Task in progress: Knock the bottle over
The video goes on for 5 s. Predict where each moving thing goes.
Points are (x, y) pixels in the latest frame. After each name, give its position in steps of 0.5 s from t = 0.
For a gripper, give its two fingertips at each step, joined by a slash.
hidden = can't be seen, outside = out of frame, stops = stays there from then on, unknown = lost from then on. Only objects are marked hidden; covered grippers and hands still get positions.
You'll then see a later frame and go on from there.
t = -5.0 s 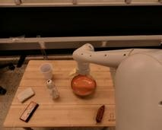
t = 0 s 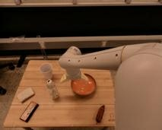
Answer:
robot gripper: (60, 82)/(88, 80) (60, 82)/(88, 80) (59, 82)/(87, 80) (59, 82)/(87, 79) (58, 82)/(86, 79) (58, 83)/(86, 79) (57, 83)/(85, 78) (57, 83)/(85, 78) (56, 83)/(84, 78) stops

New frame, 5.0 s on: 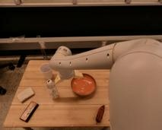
clear plastic bottle with white cap: (53, 90) (53, 90) (52, 90) (52, 90) (52, 91) (52, 91) (51, 91) (51, 91) stops
robot gripper: (55, 83)/(83, 77) (54, 84)/(83, 77) (54, 84)/(82, 77) (53, 85)/(81, 78) (53, 85)/(81, 78) (52, 86)/(80, 78) (51, 86)/(80, 78) (51, 87)/(79, 78) (50, 88)/(78, 79) (49, 88)/(78, 79) (49, 89)/(77, 79)

